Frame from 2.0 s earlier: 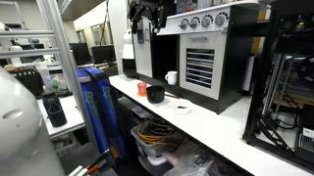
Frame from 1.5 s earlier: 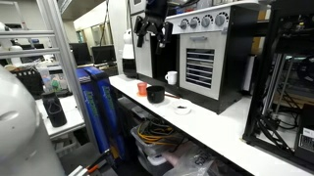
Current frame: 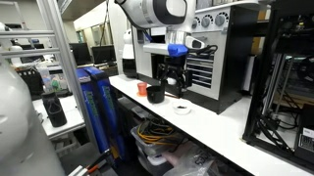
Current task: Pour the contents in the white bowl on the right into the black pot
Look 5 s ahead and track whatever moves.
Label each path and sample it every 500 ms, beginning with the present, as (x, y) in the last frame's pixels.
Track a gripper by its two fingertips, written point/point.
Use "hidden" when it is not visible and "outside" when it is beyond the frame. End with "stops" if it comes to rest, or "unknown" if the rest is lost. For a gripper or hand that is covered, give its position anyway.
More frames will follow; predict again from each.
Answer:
white bowl: (182, 107) (182, 107) (182, 107) (182, 107) (182, 107) (182, 107) (182, 106) (180, 101) (176, 90) (172, 83) (169, 81)
small dark pieces: (182, 107) (182, 107) (182, 107) (182, 107) (182, 107) (182, 107) (182, 106) (180, 100) hidden hidden hidden
gripper: (181, 97)/(164, 91) (190, 107)/(173, 101) (193, 113)/(178, 106) (199, 108)/(184, 102) (200, 111)/(186, 105) (198, 112)/(187, 107) (192, 110)/(188, 108) (189, 105)/(189, 105) (187, 92)/(186, 92) (184, 82)/(184, 82) (180, 79)/(179, 79)

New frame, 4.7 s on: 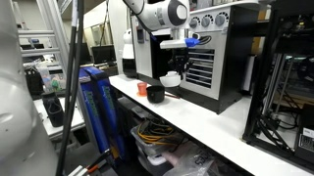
white bowl: (170, 81) (168, 81) (167, 81) (167, 81) (167, 80) (168, 80) (167, 79) (163, 77) (161, 76) stops
gripper: (182, 80)/(181, 80) (178, 79)/(178, 79) (178, 79)/(178, 79) (178, 79)/(178, 79) (178, 79)/(178, 79) (178, 79)/(178, 79) (177, 76)/(177, 76) (172, 74)/(171, 74) (169, 74)/(169, 75) (167, 73)/(167, 73) (168, 72)/(167, 73)

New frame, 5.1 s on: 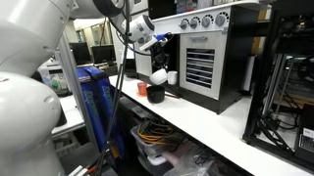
gripper: (167, 73)/(167, 73) (166, 74)/(165, 74) (166, 71)/(166, 71) (166, 71)/(166, 71) (167, 69)/(166, 70) stops

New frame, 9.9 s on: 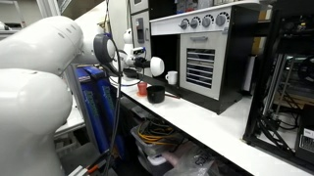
white bowl: (157, 66) (156, 67) (156, 69) (156, 71) (156, 73) (157, 74) (158, 74) (158, 73) (158, 72) (157, 70) (157, 69)

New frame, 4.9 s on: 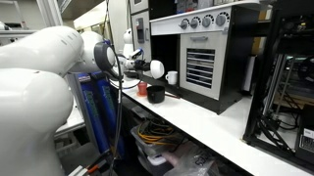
white bowl: (157, 69) (157, 68) (156, 66) (157, 64) (158, 62) (158, 61) (158, 61) (158, 60) (158, 59) (157, 56) (157, 54)
gripper: (160, 66)/(160, 66) (160, 65)/(159, 65) (160, 64)/(159, 64) (160, 61)/(160, 61) (160, 60)/(160, 60) (161, 60)/(160, 60) (161, 59)/(161, 59) (161, 59)/(161, 59) (161, 58)/(161, 58) (162, 55)/(161, 55) (163, 51)/(162, 52)

